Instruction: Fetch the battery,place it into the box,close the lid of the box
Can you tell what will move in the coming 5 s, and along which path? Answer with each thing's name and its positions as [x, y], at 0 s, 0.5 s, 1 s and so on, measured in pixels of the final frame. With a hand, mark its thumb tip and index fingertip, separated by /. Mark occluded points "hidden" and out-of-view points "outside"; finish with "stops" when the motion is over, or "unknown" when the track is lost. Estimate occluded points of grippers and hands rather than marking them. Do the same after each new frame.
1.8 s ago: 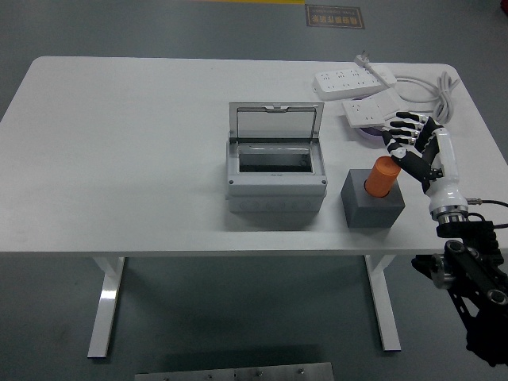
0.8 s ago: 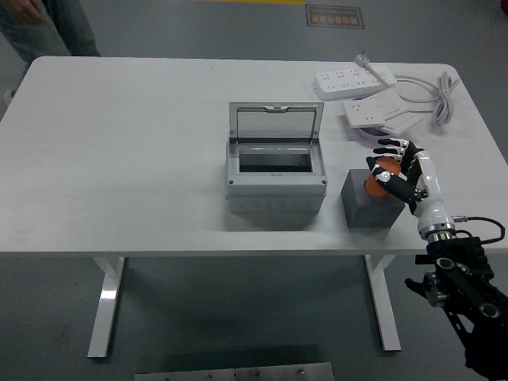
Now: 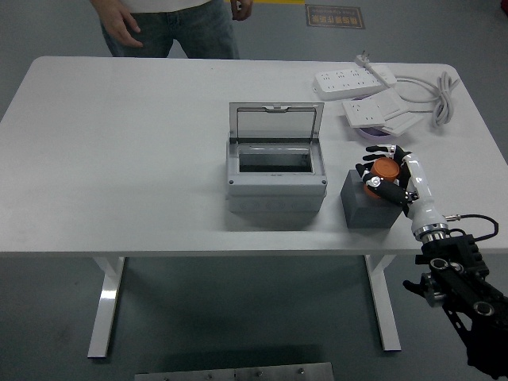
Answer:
orange cylindrical battery: [380, 178] [381, 178] [382, 177] [382, 178] [382, 178] [384, 173] [386, 166] [383, 142] [364, 122] [323, 134] [295, 134]
five-fingered robot hand: [357, 165]/[366, 148] [359, 161]/[366, 148] [369, 156]/[367, 149] [367, 158]/[365, 156] [368, 159]/[364, 156] [368, 150]/[364, 148] [368, 140]/[364, 136] [363, 120]/[358, 116] [333, 111]/[329, 108] [294, 132]/[291, 129] [267, 134]/[263, 131]
human hand on the left: [140, 31]/[142, 45] [152, 25]/[158, 33] [176, 67]/[179, 78] [206, 73]/[196, 96] [208, 75]/[197, 97] [209, 75]/[197, 97] [214, 74]/[202, 97] [227, 87]/[223, 107] [221, 126]/[234, 136] stops
human hand on the right: [234, 16]/[237, 20] [303, 44]/[306, 49] [278, 48]/[282, 62] [279, 56]/[285, 79] [280, 56]/[285, 79] [281, 56]/[285, 79] [281, 59]/[285, 81] [280, 79]/[285, 99] [276, 103]/[279, 135] [274, 100]/[279, 135] [274, 98]/[279, 135]

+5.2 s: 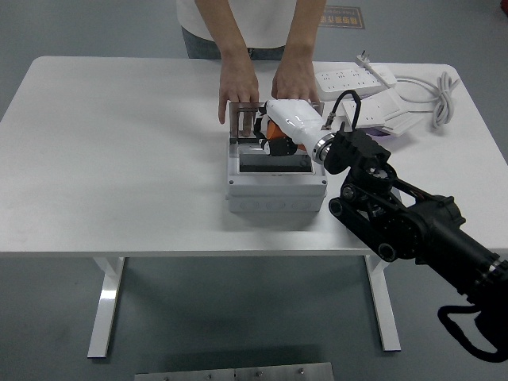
orange cylindrical battery: [287, 134] [277, 141] [273, 146] [272, 148] [272, 149] [280, 162] stops
five-fingered robot hand: [259, 134]/[255, 131] [251, 147]/[247, 135] [245, 147]/[242, 139] [243, 147]/[240, 141] [244, 149]/[240, 143] [239, 154]/[238, 140] [254, 147]/[252, 131] [271, 137]/[267, 129] [280, 122]/[277, 118] [291, 85]/[289, 81] [276, 83]/[280, 76]
human hand on the left: [221, 123]/[234, 136] [225, 114]/[234, 136] [225, 106]/[234, 136] stops

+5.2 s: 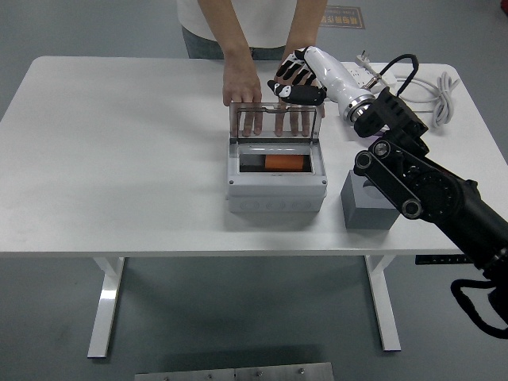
transparent box lid: [275, 121] [275, 121] [275, 122] [275, 123] [275, 124] [275, 129] [275, 134] [275, 136] [276, 139] [275, 152] [274, 165]
five-fingered robot hand: [269, 83]/[276, 75] [252, 80]/[269, 83] [250, 92]/[266, 96] [249, 100]/[264, 103] [250, 108]/[266, 110] [251, 109]/[270, 110] [252, 110]/[273, 111] [252, 116]/[276, 114] [255, 118]/[284, 118] [258, 122]/[287, 123] [268, 123]/[297, 126]
human hand on the left: [226, 106]/[234, 136] [226, 106]/[234, 136] [226, 106]/[234, 136] [226, 106]/[234, 136] [226, 106]/[234, 136] [226, 106]/[235, 134] [226, 106]/[235, 133] [226, 106]/[235, 133] [226, 106]/[235, 133] [223, 99]/[233, 125] [216, 90]/[226, 111]

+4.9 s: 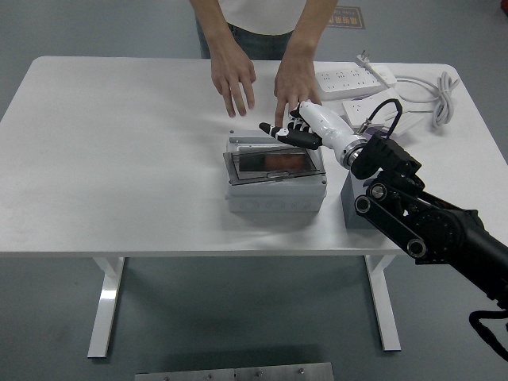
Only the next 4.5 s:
five-fingered robot hand: [260, 125]/[289, 127] [303, 115]/[330, 120] [413, 116]/[402, 143] [494, 104]/[476, 106] [506, 101]/[488, 85] [506, 87]/[478, 77] [506, 82]/[479, 78] [500, 84]/[477, 81] [494, 83]/[472, 81] [497, 86]/[478, 84]
human hand on the left: [221, 93]/[232, 117] [197, 76]/[205, 90] outside outside outside outside outside outside outside outside

